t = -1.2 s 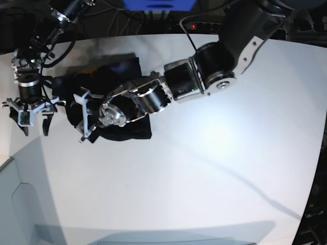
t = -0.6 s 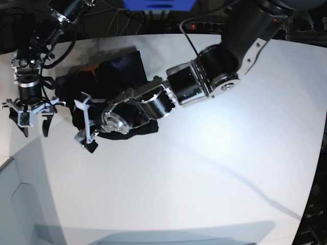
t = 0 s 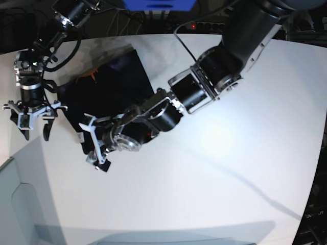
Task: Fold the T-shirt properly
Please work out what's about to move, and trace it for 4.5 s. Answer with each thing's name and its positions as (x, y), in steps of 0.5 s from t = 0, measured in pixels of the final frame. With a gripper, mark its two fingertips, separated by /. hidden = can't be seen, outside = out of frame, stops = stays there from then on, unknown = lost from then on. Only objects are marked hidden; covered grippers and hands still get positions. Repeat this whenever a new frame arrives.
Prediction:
black T-shirt: (110, 102) (111, 104) (111, 104) (116, 105) (121, 106) (125, 107) stops
robot's left gripper: (98, 156)/(111, 130) (106, 184)/(109, 152) (224, 184)/(200, 164) (296, 138)/(266, 132) (315, 98)/(286, 97) (314, 75)/(286, 74) (299, 42)/(271, 40) (265, 12)/(264, 12) outside outside
robot's right gripper: (48, 140)/(31, 139) (50, 137)/(33, 137) (45, 120)/(42, 120) (61, 95)/(59, 95) (83, 81)/(81, 81) (90, 72)/(88, 73) (63, 76)/(61, 76) (50, 30)/(47, 30) outside outside

